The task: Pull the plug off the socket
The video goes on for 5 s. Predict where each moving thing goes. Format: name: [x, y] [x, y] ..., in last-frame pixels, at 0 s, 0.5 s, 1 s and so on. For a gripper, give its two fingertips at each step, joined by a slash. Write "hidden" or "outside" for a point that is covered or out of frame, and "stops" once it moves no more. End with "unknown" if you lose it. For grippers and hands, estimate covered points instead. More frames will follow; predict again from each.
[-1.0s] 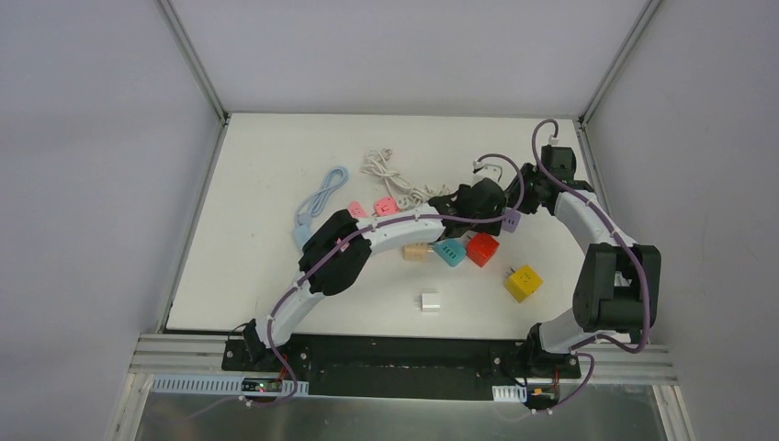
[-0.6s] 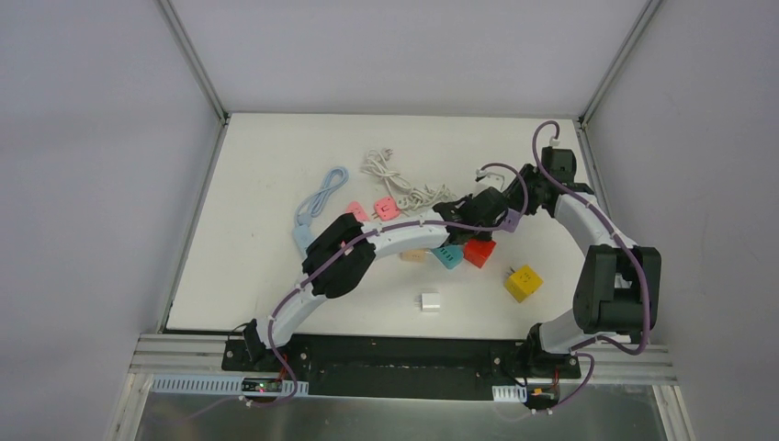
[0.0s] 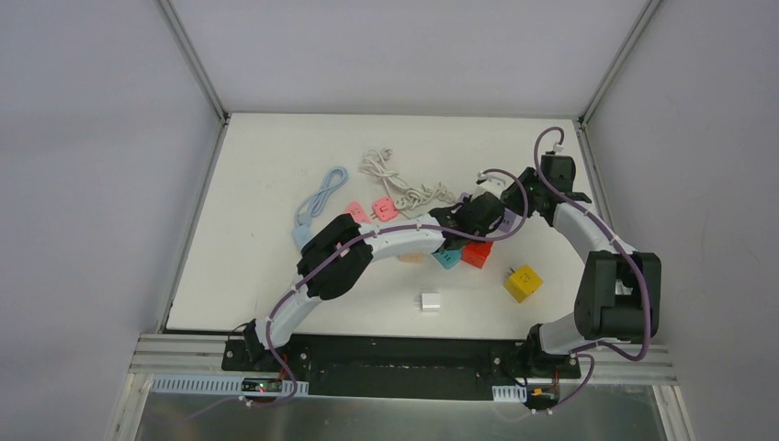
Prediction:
robot's left gripper: [473, 222]/[478, 224] [471, 222]/[476, 225] [460, 224]/[465, 227] [452, 218]/[457, 220] [439, 219]/[444, 220] [431, 222]/[453, 224] [441, 205]/[466, 208] [448, 188]/[470, 186] [453, 193]/[470, 189] [449, 203]/[462, 199] [449, 205]/[460, 203]
robot's right gripper: [498, 199]/[502, 203] [495, 200]/[498, 202] [495, 198]/[497, 200] [497, 200]/[498, 201] [497, 201]/[507, 210] [496, 201]/[508, 213] [486, 197]/[508, 217] [479, 192]/[504, 209] [474, 196]/[493, 208] stops

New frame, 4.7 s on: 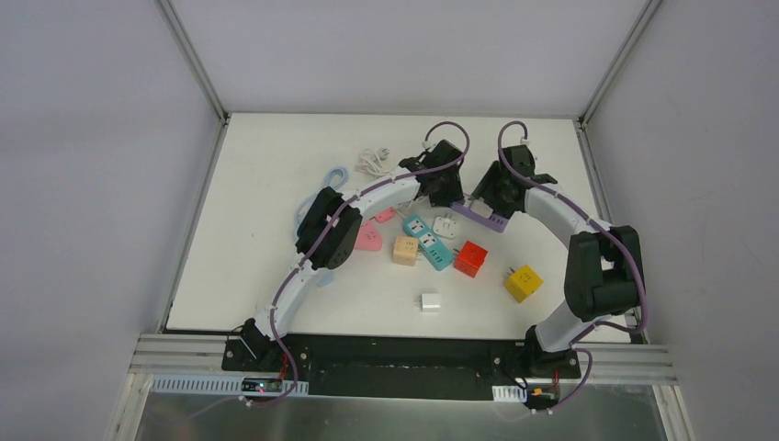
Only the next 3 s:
white cube plug: [481, 205] [477, 202] [474, 200] [515, 196] [521, 206] [526, 213] [527, 213]
robot's left gripper: [450, 205]/[462, 202] [450, 206]/[459, 204] [450, 206]/[459, 204] [444, 204]/[465, 201] [415, 156]/[450, 159] [362, 174]/[399, 178] [304, 211]/[344, 212]
robot's right gripper: [474, 197]/[491, 209] [473, 196]/[490, 208] [466, 190]/[484, 201] [509, 185]/[525, 200] [512, 196]/[524, 212] [517, 201]/[535, 226] [550, 189]/[570, 219]

